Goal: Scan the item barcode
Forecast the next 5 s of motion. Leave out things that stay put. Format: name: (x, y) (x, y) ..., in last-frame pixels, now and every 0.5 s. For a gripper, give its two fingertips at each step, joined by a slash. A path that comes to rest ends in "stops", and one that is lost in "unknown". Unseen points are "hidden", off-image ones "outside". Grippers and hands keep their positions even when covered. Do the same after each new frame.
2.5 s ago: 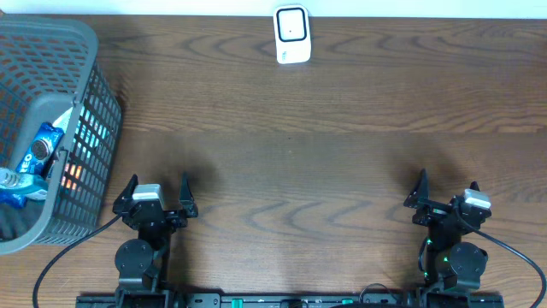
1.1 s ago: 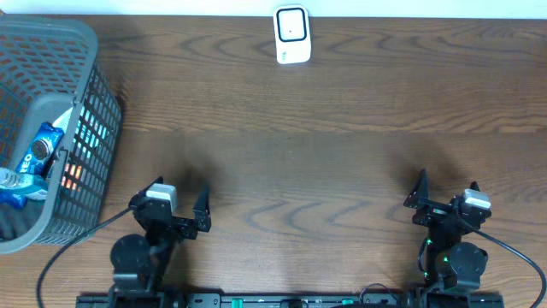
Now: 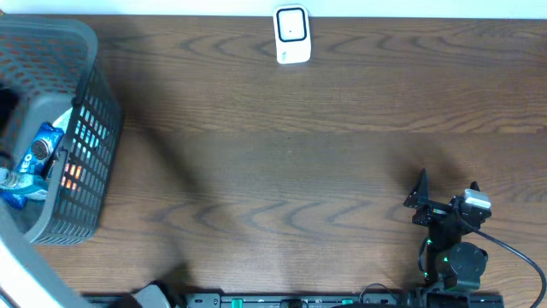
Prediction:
blue mouthwash bottle: (22, 183) (22, 183) (22, 183) (21, 189) (20, 193) (14, 175) (25, 132) (62, 89) (148, 77) (225, 97) (272, 121)
robot's left gripper: outside outside/(15, 140) (2, 205)/(17, 160) (10, 197)/(17, 178) (8, 195)/(13, 183) outside outside (17, 102)/(22, 87) (118, 71)/(127, 60) (198, 77)/(210, 70) (267, 111)/(277, 105)

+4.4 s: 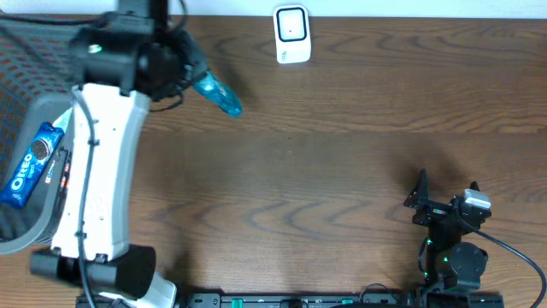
blue mouthwash bottle: (215, 92) (266, 119) (295, 131) (301, 133) stops
small orange and white packet: (66, 175) (66, 175) (66, 175) (66, 175) hidden (66, 175) (66, 175) (67, 178) (69, 184) (108, 135) (156, 74)
robot's left gripper: (186, 74)/(197, 67) (252, 100)/(263, 94) (294, 127)/(308, 118) (283, 136)/(318, 114) (195, 86)/(235, 45) outside/(14, 108) (37, 179)/(57, 143) (62, 188)/(80, 156) (70, 197)/(80, 181) (1, 157)/(7, 135) (168, 87)/(184, 75)

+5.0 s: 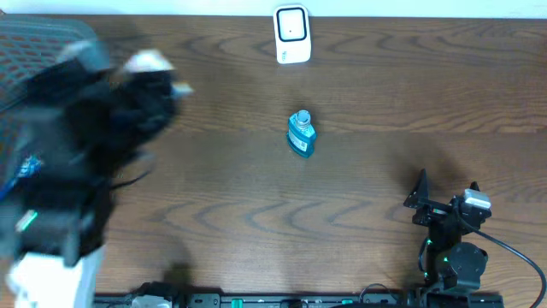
small orange and white packet: (156, 74) hidden (248, 159) stops
robot's left gripper: (168, 87)/(184, 75) (228, 143)/(245, 136) (237, 166)/(262, 154) (87, 86)/(123, 44) outside/(27, 100) (17, 150)/(57, 137) (22, 173)/(60, 161) (43, 167)/(45, 167) (12, 155)/(52, 140) (25, 151)/(66, 147) (47, 152)/(62, 151)

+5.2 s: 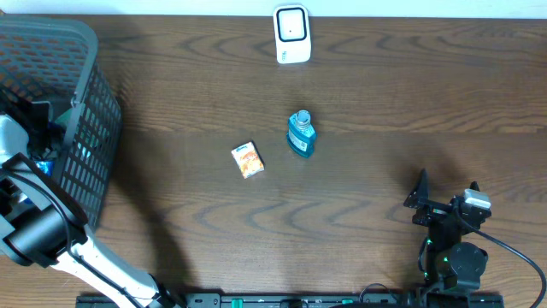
blue Oreo cookie pack: (39, 167) hidden (115, 75) (153, 101) (197, 130) (227, 150) stops
pale teal wipes pack: (81, 130) (81, 130) (81, 130) hidden hidden hidden (81, 130) (81, 130) (89, 122) (112, 97) (135, 73)
robot's left gripper: (53, 152)/(56, 152) (4, 118)/(9, 116) (83, 55)/(89, 55) (191, 132)/(195, 131) (199, 144)/(235, 132) (36, 42)/(103, 23) (3, 147)/(31, 107) (59, 152)/(82, 121) (79, 149)/(102, 121) (80, 144)/(82, 141) (31, 83)/(34, 79)

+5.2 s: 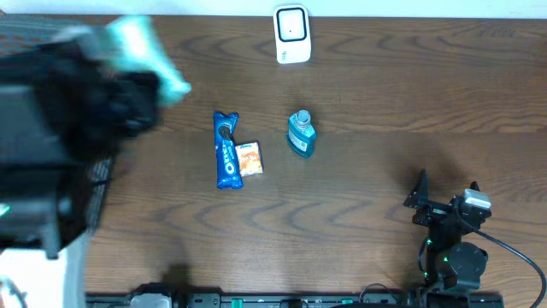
pale teal wipes pack: (145, 62) hidden hidden hidden hidden (350, 179) (346, 182) stops
robot's left gripper: (158, 83)/(162, 81) (258, 156)/(262, 155) (311, 142)/(317, 143) (337, 167)/(342, 168) (340, 175)/(370, 185) (359, 175)/(360, 175) (350, 192)/(352, 193) (359, 95)/(410, 126) outside (8, 29)/(103, 21) (5, 51)/(96, 39)
robot's right gripper: (426, 170)/(470, 182) (426, 170)/(470, 182) (426, 170)/(470, 182) (426, 170)/(470, 182) (426, 170)/(470, 182) (426, 170)/(470, 182) (426, 170)/(470, 182) (426, 170)/(470, 182) (398, 177)/(434, 184) (357, 176)/(382, 182) (347, 176)/(369, 184)

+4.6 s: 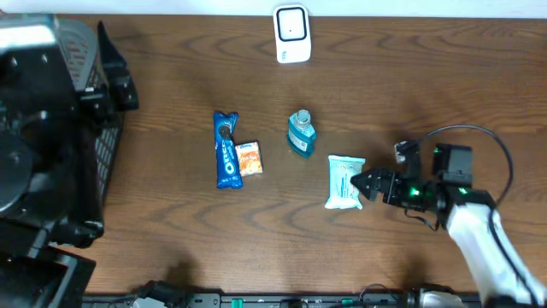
pale teal wipes pack: (345, 182) (345, 182) (327, 186) (328, 206) (331, 206) (334, 205) (350, 188) (372, 173) (379, 149) (369, 88) (350, 39)
robot's left gripper: (5, 38)/(98, 28) (5, 52)/(96, 39) (3, 52)/(94, 40) outside/(56, 68) outside/(69, 64) outside/(74, 62) outside/(75, 59) (21, 68)/(101, 47) outside outside outside/(8, 163)
robot's right gripper: (353, 180)/(378, 187) (345, 175)/(366, 183) (321, 186)/(341, 194) (335, 208)/(335, 208) (350, 233)/(350, 233) (342, 214)/(342, 214) (355, 194)/(355, 194) (377, 179)/(377, 179) (386, 152)/(386, 152) (367, 93)/(367, 93) (359, 46)/(359, 46)

